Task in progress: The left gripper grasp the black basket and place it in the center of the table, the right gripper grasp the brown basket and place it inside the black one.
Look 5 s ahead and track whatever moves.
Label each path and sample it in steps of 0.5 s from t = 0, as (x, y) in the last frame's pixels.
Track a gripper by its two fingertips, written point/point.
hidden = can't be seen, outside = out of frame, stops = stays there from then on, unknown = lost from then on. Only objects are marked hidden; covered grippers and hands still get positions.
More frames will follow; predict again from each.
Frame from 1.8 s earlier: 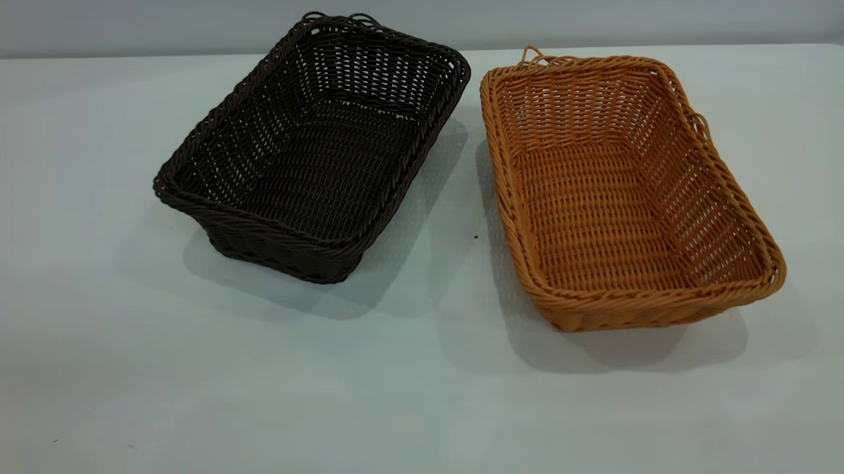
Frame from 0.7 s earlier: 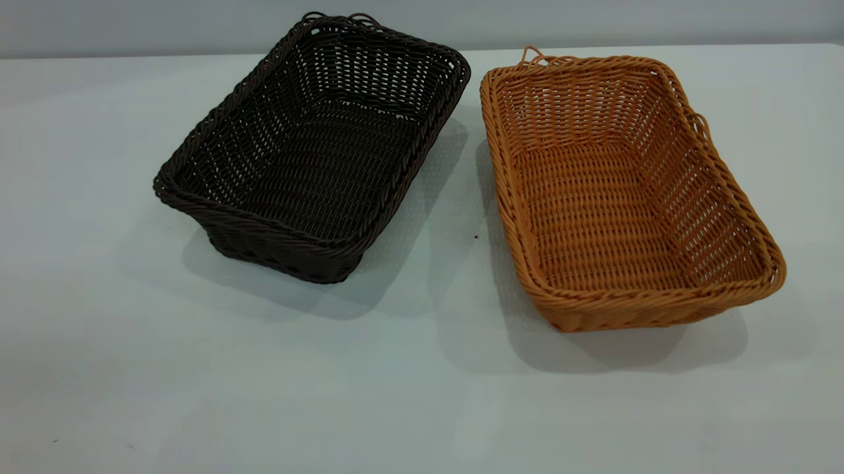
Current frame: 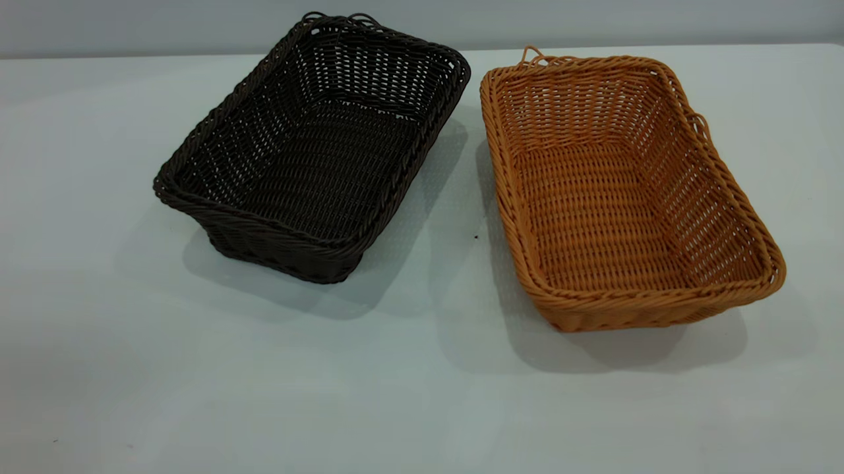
black wicker basket: (313, 151) (313, 151) (313, 151) (313, 151) (313, 151) (313, 151) (313, 151) (309, 153) (323, 177) (354, 198) (387, 218)
brown wicker basket: (625, 194) (625, 194) (625, 194) (625, 194) (625, 194) (625, 194) (625, 194) (615, 179) (660, 84) (675, 46) (681, 23)
robot's left gripper: outside outside outside outside (42, 59)/(105, 58) (177, 108)/(226, 112) (236, 144)/(268, 150) (244, 148)/(250, 150) (253, 157)/(257, 160) (368, 157)/(369, 163) (399, 163)/(399, 169)
robot's right gripper: outside outside (691, 227)/(758, 304) (563, 211)/(597, 292) (585, 262)/(618, 328) (581, 296)/(613, 358) (599, 307)/(621, 349) (628, 310)/(631, 317) (742, 171)/(746, 178) (760, 13)/(764, 20) outside

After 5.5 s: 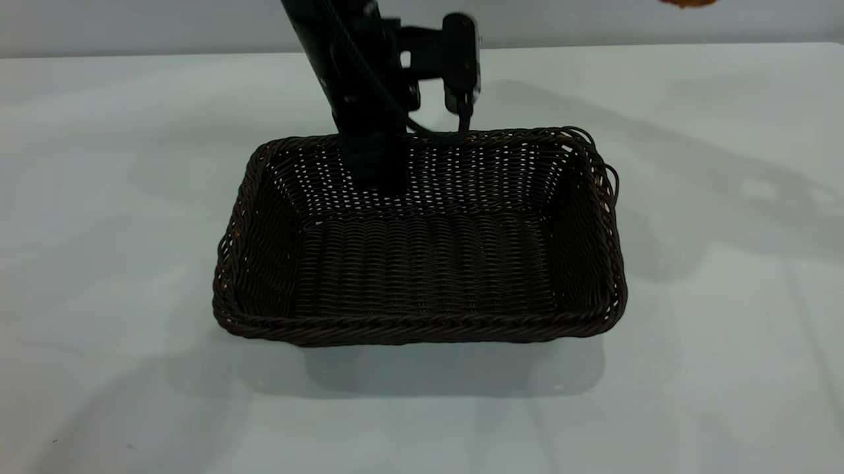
brown wicker basket: (687, 1) (659, 5) (514, 70) (414, 156) (414, 192) (416, 201) stops
robot's left gripper: (401, 158)/(400, 188) outside outside outside outside outside outside stops
robot's right gripper: outside outside (648, 83)/(654, 87) (591, 184)/(597, 187) (575, 199)/(592, 206) (561, 153)/(616, 173) outside outside outside outside outside

